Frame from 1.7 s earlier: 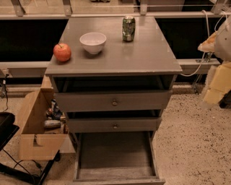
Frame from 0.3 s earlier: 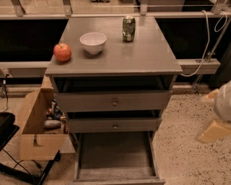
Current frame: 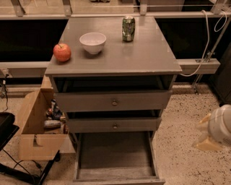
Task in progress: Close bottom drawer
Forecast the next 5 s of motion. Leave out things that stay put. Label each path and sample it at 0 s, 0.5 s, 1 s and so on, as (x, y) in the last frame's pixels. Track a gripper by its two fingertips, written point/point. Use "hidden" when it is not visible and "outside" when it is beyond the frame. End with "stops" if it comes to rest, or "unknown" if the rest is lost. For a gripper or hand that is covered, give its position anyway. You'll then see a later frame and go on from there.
robot gripper with yellow fingers: (196, 127)/(193, 145) (192, 138)/(190, 146) (186, 144)/(185, 149) (179, 150)/(179, 154) (171, 162)/(170, 165) (164, 169)/(163, 172) (161, 176)/(160, 179) (160, 179)/(159, 182) outside outside outside

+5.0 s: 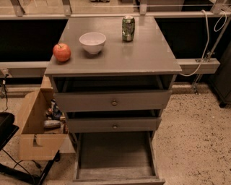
grey wooden drawer: (116, 159) (116, 159) (116, 155) (116, 152) (115, 147) (115, 142) (115, 142) (115, 139) (114, 137) stops
robot gripper with yellow fingers: outside outside (143, 184)/(143, 184) (139, 176)/(139, 178) (136, 167)/(137, 170) (136, 159)/(136, 162) (137, 156)/(138, 159) (132, 155)/(132, 157) (132, 151)/(133, 153) (133, 148)/(133, 151) (132, 151)/(133, 154)

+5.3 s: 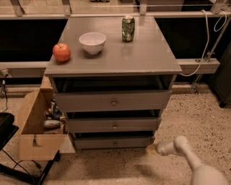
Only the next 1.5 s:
robot gripper with yellow fingers: (147, 148)/(147, 151) (181, 147)/(180, 150) (223, 149)/(219, 155) (217, 138)/(215, 144)

